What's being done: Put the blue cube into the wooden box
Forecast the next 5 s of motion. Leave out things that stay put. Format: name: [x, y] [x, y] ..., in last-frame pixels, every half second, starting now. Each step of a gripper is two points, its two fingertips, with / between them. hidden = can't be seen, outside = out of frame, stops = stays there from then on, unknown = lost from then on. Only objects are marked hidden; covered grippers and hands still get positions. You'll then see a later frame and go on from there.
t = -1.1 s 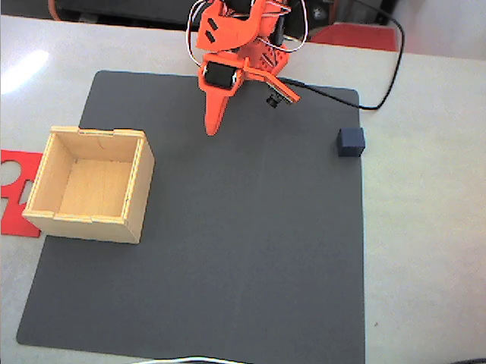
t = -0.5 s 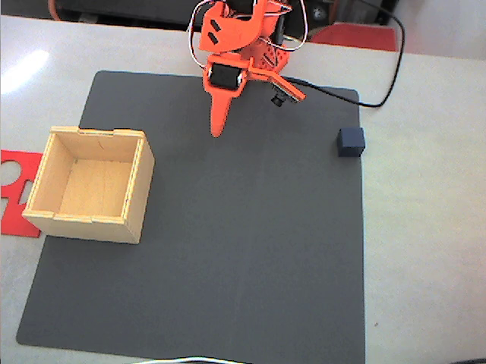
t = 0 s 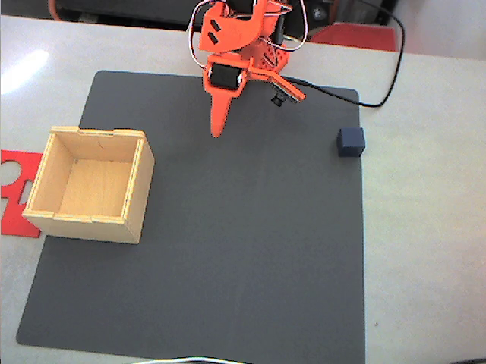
dark blue cube: [351, 142] [351, 142] [351, 142] [351, 142] [349, 142] [340, 143] [271, 169] [203, 195] [56, 115] [60, 140] [55, 146]
gripper: [216, 138]/[216, 138] [223, 149]/[227, 157] [263, 149]/[289, 166] [307, 131]/[340, 138] [321, 131]/[357, 132] [318, 139]/[341, 140] [325, 165]/[337, 167] [206, 196]/[216, 206] [64, 116]/[58, 125] [69, 139]/[61, 149] [64, 147]/[56, 157]

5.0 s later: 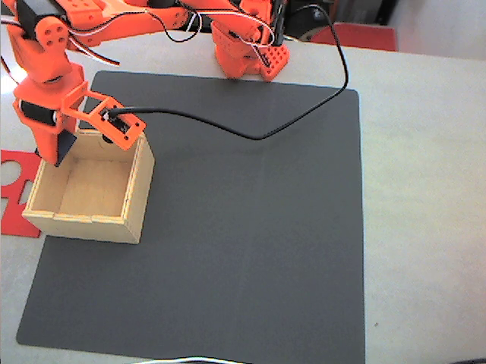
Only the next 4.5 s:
dark blue cube: [55, 146] [72, 164] [79, 187] [80, 198] stops
gripper: [64, 147]/[56, 157] [80, 167]/[74, 177] [83, 170]/[74, 187] [62, 71]/[62, 71] outside outside [234, 87]/[234, 87] [232, 127]/[232, 127] [233, 137]/[233, 137] [232, 137]/[232, 137]

